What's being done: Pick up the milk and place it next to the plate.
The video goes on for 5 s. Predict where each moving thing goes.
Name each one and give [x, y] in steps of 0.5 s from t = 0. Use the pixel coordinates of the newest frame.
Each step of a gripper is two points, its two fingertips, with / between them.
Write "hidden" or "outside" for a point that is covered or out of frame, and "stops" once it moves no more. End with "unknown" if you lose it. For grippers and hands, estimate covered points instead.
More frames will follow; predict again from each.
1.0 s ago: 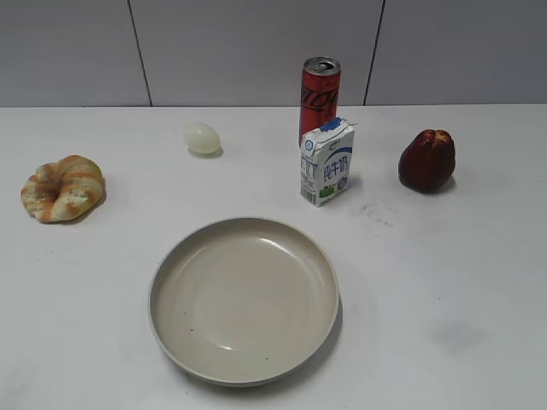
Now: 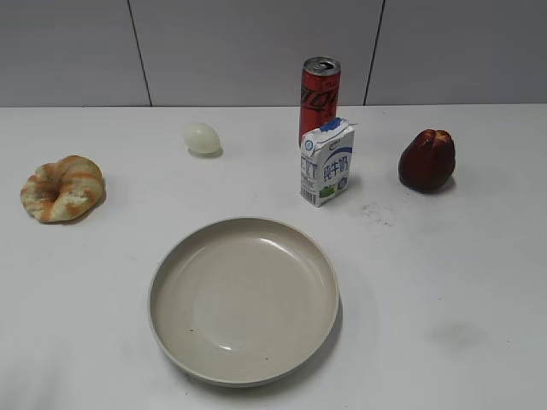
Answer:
white and blue milk carton: [327, 161] [327, 161] [327, 161] [327, 161] [327, 161] [326, 160] [320, 155] [212, 88] [102, 99] [93, 212] [115, 255]
robot's left gripper: outside [40, 64]/[88, 72] [246, 79]/[284, 96] [298, 112]/[332, 130] [301, 141]/[335, 157] [320, 158]/[341, 170] [318, 153]/[333, 163] [240, 77]/[256, 87] [104, 99]/[125, 106] [86, 213]/[109, 218] [113, 258]/[137, 261]

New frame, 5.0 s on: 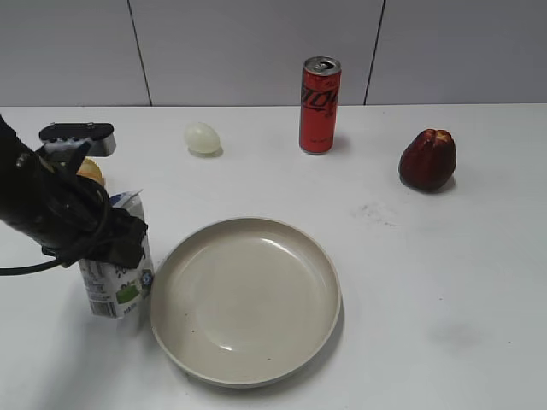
white and blue milk carton: [115, 255] [119, 241] [123, 228] [121, 238] [127, 251] stops
robot's left gripper: [113, 258]/[137, 261] [120, 221]/[143, 224] [121, 230]/[144, 232] [116, 241]/[141, 243] [109, 246]/[152, 248] [83, 175]/[136, 173] outside outside stops

